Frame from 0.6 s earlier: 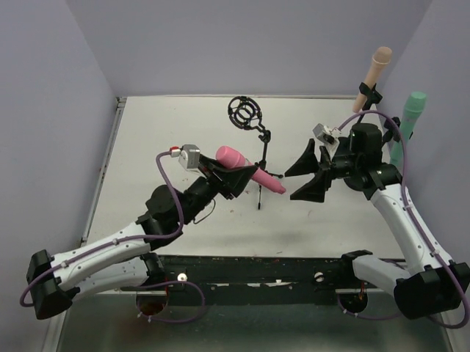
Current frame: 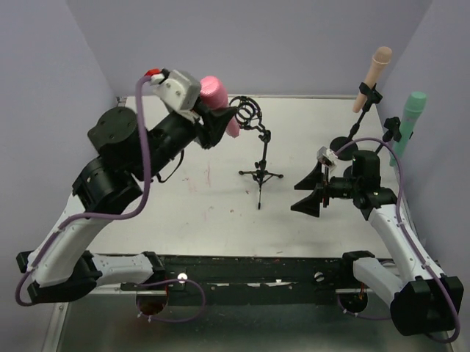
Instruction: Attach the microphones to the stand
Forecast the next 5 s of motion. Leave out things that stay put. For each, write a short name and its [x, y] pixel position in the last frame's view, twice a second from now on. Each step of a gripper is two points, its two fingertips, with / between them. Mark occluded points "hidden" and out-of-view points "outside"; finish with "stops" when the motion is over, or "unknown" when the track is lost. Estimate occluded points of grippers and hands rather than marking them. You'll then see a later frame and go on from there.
pink microphone: [220, 106] hidden hidden hidden hidden hidden hidden [242, 116] stops
robot's left gripper: [223, 97]/[237, 108] [263, 79]/[274, 91] [264, 74]/[276, 86] [267, 85]/[277, 96] [254, 87]/[265, 97] [251, 102]/[262, 111] [239, 95]/[261, 109] [218, 109]/[245, 126] [222, 164]/[241, 172] [247, 155]/[264, 166] [261, 144]/[270, 150]

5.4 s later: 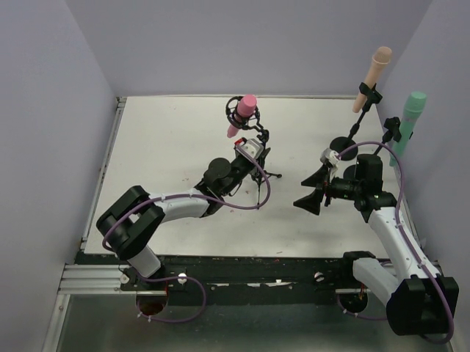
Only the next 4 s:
pink microphone: [242, 116] [198, 104] [154, 93] [115, 82] [114, 84] stops
black tripod microphone stand with ring mount: [255, 151] [214, 139] [173, 126] [138, 115] stops
robot's left gripper: [265, 144]/[270, 147] [254, 139]/[255, 140] [177, 110]/[179, 110] [150, 101]/[152, 101] [150, 102]/[152, 102] [142, 101]/[156, 104] [129, 125]/[154, 124] [154, 150]/[177, 153] [164, 164]/[187, 172]
robot's right gripper: [294, 202]/[302, 183] [294, 202]/[302, 183] [294, 202]/[302, 183] [294, 202]/[301, 184] [294, 202]/[302, 184] [294, 202]/[302, 184] [295, 201]/[303, 183] [313, 160]/[333, 143] [332, 145]/[356, 132]

